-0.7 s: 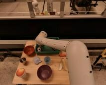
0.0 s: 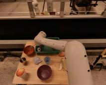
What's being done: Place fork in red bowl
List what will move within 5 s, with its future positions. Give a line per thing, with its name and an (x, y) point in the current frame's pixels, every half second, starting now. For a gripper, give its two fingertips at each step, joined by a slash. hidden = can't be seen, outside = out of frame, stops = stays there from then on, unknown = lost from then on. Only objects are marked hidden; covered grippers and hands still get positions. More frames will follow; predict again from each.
metal fork: (34, 45) (33, 46) (32, 48) (31, 50) stops
robot's right gripper: (36, 44)/(35, 43) (35, 45)/(33, 43) (37, 48)/(30, 42) (37, 48)/(30, 41) (37, 47)/(30, 40) stops

